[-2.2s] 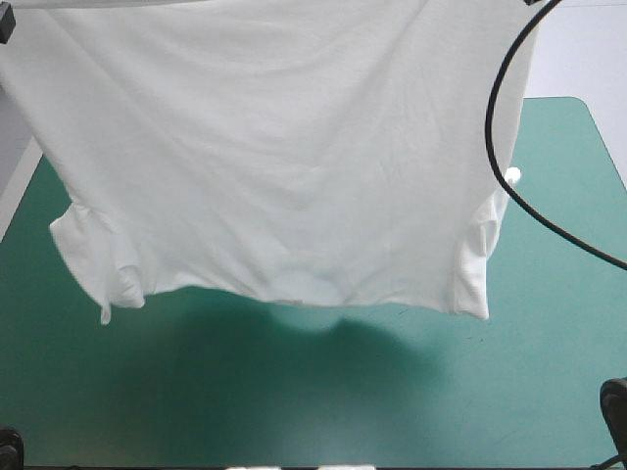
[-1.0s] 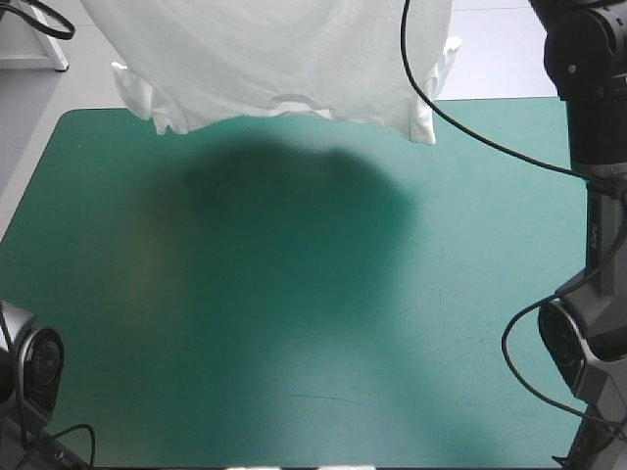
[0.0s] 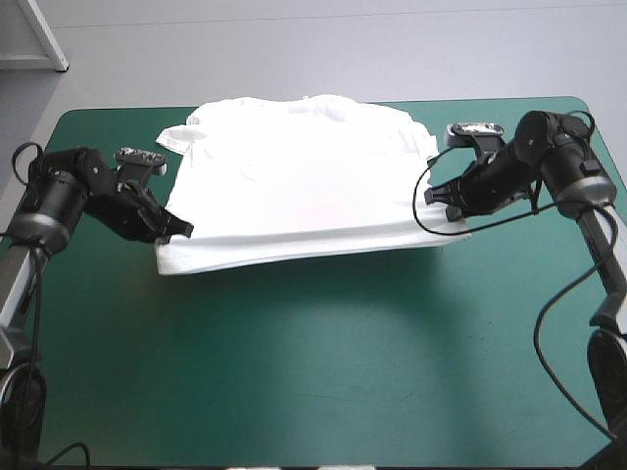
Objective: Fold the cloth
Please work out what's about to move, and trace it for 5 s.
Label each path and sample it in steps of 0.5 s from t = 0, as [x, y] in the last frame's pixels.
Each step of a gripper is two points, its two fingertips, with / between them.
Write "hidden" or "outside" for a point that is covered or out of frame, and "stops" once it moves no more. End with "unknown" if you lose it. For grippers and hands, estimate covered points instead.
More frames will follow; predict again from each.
white T-shirt: [306, 182] [307, 250] [302, 265] stops
left gripper: [165, 242]/[168, 239] [153, 361]/[158, 358] [135, 382]/[140, 379] [136, 367]/[152, 342] [157, 300]/[171, 269] [178, 247]/[186, 219] [187, 227]/[192, 206] [186, 222]/[190, 212] [185, 219]/[189, 215] [185, 219]/[189, 215] [176, 208]/[180, 205]
right gripper: [454, 219]/[450, 215] [476, 345]/[473, 341] [465, 375]/[462, 369] [462, 363]/[456, 326] [467, 358]/[454, 321] [467, 358]/[455, 321] [462, 328]/[451, 292] [451, 264]/[444, 231] [437, 228]/[433, 198] [421, 223]/[419, 207] [420, 186]/[417, 181]

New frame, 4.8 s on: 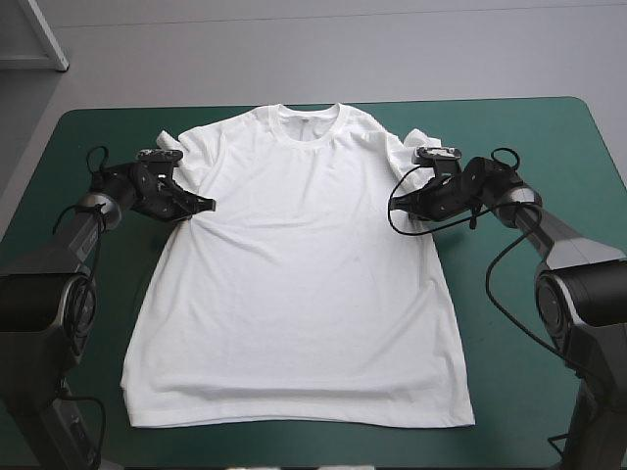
white T-shirt: [299, 271] [291, 247] [280, 184] [289, 125] [296, 107] [299, 142] [303, 201] [304, 250] [303, 283] stops
left gripper: [185, 219]/[189, 215] [154, 176]/[158, 172] [116, 108]/[120, 102] [121, 68]/[125, 62] [140, 64]/[144, 58] [148, 116]/[152, 112] [153, 219]/[158, 216] [148, 316]/[153, 313] [149, 348]/[156, 336] [160, 330]/[173, 298] [152, 255]/[161, 217]
right gripper: [414, 218]/[411, 213] [428, 165]/[425, 160] [444, 120]/[441, 114] [444, 53]/[441, 47] [439, 45]/[436, 39] [442, 113]/[439, 109] [444, 211]/[440, 207] [454, 310]/[450, 306] [453, 343]/[447, 330] [444, 316]/[434, 284] [461, 286]/[453, 249]

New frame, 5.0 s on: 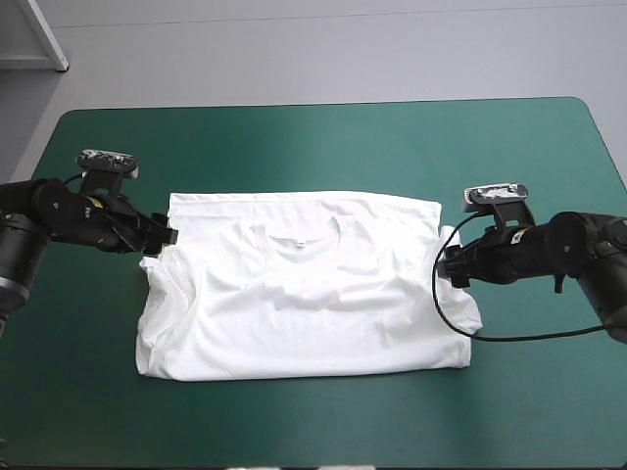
white T-shirt: [303, 287] [303, 287] [303, 287] [303, 287] [303, 287] [303, 287] [302, 284] [301, 272] [292, 244] [295, 230] [296, 231]
left gripper: [152, 255]/[162, 217] [148, 256]/[158, 218] [153, 304]/[162, 279] [159, 352]/[166, 340] [157, 360]/[163, 353] [154, 359]/[159, 355] [156, 357]/[161, 354] [155, 306]/[160, 302] [140, 237]/[145, 234] [156, 197]/[161, 194] [172, 201]/[180, 197]
right gripper: [460, 286]/[452, 249] [478, 285]/[471, 248] [472, 316]/[463, 278] [466, 347]/[454, 309] [463, 355]/[444, 334] [462, 356]/[434, 356] [445, 355]/[440, 353] [442, 326]/[437, 323] [440, 239]/[435, 235] [424, 196]/[419, 193] [414, 189]/[389, 190]

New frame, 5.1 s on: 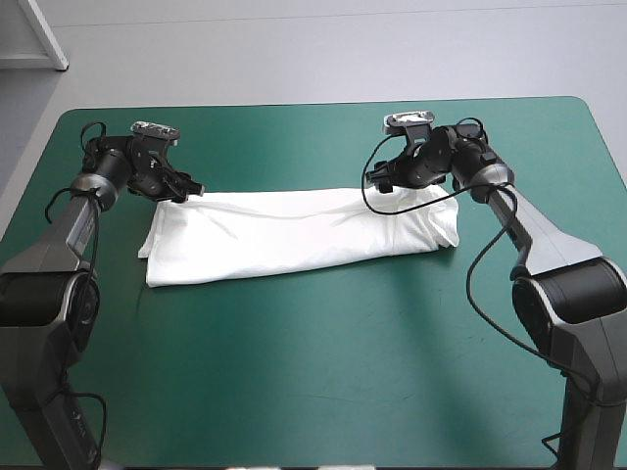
white T-shirt: [296, 231] [296, 231] [296, 231] [296, 231] [294, 231] [290, 231] [281, 227] [271, 220] [261, 220] [248, 222] [231, 227]
left gripper: [174, 202]/[183, 198] [181, 155]/[195, 150] [223, 164]/[235, 160] [286, 207]/[293, 204] [308, 224]/[313, 221] [308, 225]/[313, 223] [308, 226]/[313, 223] [303, 211]/[308, 209] [252, 194]/[258, 192] [182, 186]/[188, 184] [130, 208]/[136, 205]
right gripper: [412, 188]/[384, 190] [449, 163]/[437, 140] [463, 174]/[458, 141] [465, 206]/[460, 175] [447, 219]/[443, 195] [420, 223]/[417, 206] [407, 199]/[405, 190] [380, 175]/[378, 167] [352, 170]/[350, 162] [309, 177]/[308, 169] [235, 190]/[233, 184]

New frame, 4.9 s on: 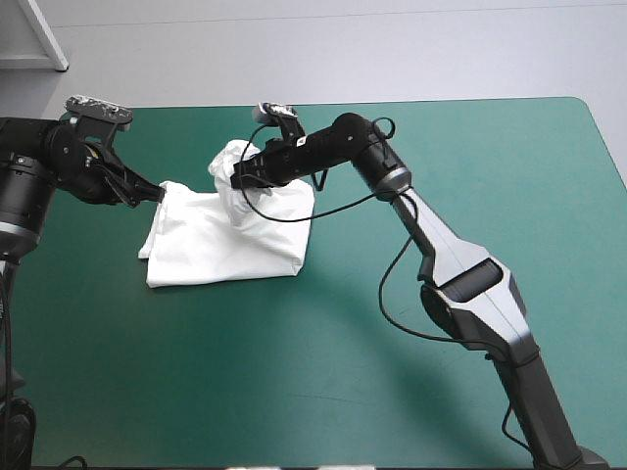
white T-shirt: [232, 226] [220, 231] [218, 234] [218, 234] [218, 234] [219, 234] [278, 207] [355, 182] [429, 163] [466, 154] [466, 154]
left gripper: [129, 206]/[135, 203] [134, 226]/[140, 223] [121, 225]/[127, 222] [113, 220]/[119, 216] [106, 214]/[111, 210] [103, 212]/[109, 208] [104, 213]/[110, 209] [105, 212]/[111, 208] [106, 209]/[112, 205] [108, 203]/[114, 199] [109, 197]/[115, 193]
right gripper: [240, 187]/[238, 181] [199, 212]/[197, 205] [195, 210]/[207, 180] [251, 197]/[261, 169] [266, 224]/[271, 198] [279, 235]/[279, 222] [340, 203]/[337, 197] [409, 178]/[408, 167] [474, 162]/[474, 144] [515, 135]/[513, 112] [526, 109]/[521, 86]

